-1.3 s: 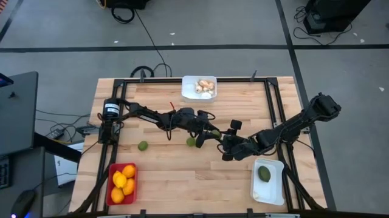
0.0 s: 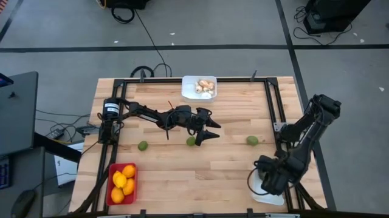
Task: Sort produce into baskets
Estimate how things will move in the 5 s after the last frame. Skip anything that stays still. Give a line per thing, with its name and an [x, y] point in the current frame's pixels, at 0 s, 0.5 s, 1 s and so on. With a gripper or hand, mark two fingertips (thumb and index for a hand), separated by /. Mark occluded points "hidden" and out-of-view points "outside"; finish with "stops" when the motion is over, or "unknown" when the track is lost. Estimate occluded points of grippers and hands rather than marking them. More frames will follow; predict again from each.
robot's left gripper: [221, 127]/[219, 136] [221, 127]/[220, 135] [221, 126]/[220, 135] [220, 127]/[219, 137] [219, 126]/[219, 135] [218, 126]/[218, 135] [218, 125]/[218, 135] [217, 127]/[217, 137] [217, 129]/[218, 138] [217, 132]/[217, 142] [199, 137]/[199, 147]
robot's right gripper: [269, 177]/[272, 172] [276, 177]/[281, 168] [263, 165]/[268, 154] [255, 141]/[261, 132] [252, 143]/[257, 134] [250, 146]/[253, 139] [247, 146]/[248, 141] [260, 163]/[262, 157] [266, 188]/[268, 181] [264, 196]/[266, 185] [248, 180]/[248, 167]

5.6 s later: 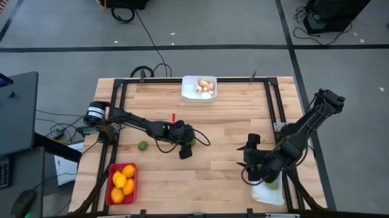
green lime: [191, 141] [199, 139] [212, 139] [213, 142] [217, 146] [234, 157] [250, 168] [263, 178] [261, 183] [259, 188] [258, 189]
robot's left gripper: [190, 137]/[192, 146] [198, 136]/[199, 141] [212, 136]/[212, 143] [215, 140]/[214, 147] [214, 138]/[214, 146] [209, 133]/[209, 145] [210, 137]/[211, 149] [192, 138]/[193, 147] [177, 138]/[179, 147] [158, 140]/[160, 149] [146, 138]/[150, 145]
robot's right gripper: [237, 163]/[237, 150] [230, 152]/[233, 140] [221, 147]/[225, 136] [214, 143]/[218, 136] [213, 145]/[215, 140] [219, 147]/[220, 144] [240, 159]/[240, 156] [264, 176]/[266, 174] [266, 182]/[267, 176] [261, 190]/[257, 183] [251, 182]/[247, 172]

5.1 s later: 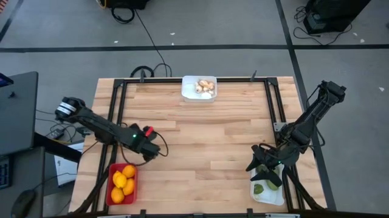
green lime: hidden hidden hidden [192, 128] [194, 129] [197, 129] [202, 132] [214, 146] [226, 160] [256, 185] hidden
robot's left gripper: [144, 138]/[149, 145] [142, 143]/[146, 149] [172, 141]/[174, 147] [193, 129]/[194, 135] [198, 125]/[200, 131] [202, 125]/[203, 131] [202, 126]/[203, 132] [199, 121]/[203, 129] [189, 127]/[192, 137] [187, 130]/[188, 141] [187, 130]/[189, 142]
robot's right gripper: [251, 181]/[246, 171] [248, 177]/[244, 168] [232, 154]/[233, 144] [211, 151]/[214, 140] [201, 141]/[204, 129] [198, 138]/[203, 125] [198, 133]/[202, 123] [200, 132]/[203, 126] [216, 154]/[217, 147] [255, 188]/[255, 184] [266, 184]/[268, 179]

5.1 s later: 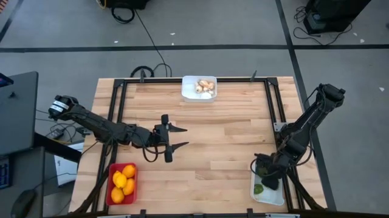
robot's left gripper: [187, 130]/[189, 142] [187, 130]/[189, 141] [189, 131]/[191, 141] [184, 130]/[185, 135] [165, 124]/[166, 128] [160, 123]/[161, 126] [156, 120]/[156, 123] [151, 120]/[151, 123] stops
robot's right gripper: [266, 185]/[268, 178] [259, 187]/[257, 178] [226, 152]/[225, 141] [218, 133]/[218, 130] [235, 127]/[235, 127] [245, 122]/[245, 122] [246, 122]/[246, 122] [247, 122]/[247, 122] [243, 123]/[243, 123] [242, 128]/[242, 127] [242, 127]/[242, 126]

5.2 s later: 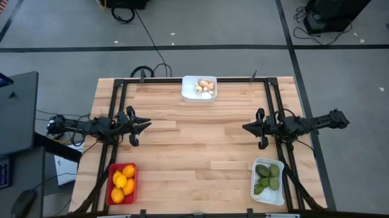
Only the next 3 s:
human hand: outside outside outside outside [1, 217]/[9, 214] [8, 210]/[21, 194] [8, 211]/[22, 195]

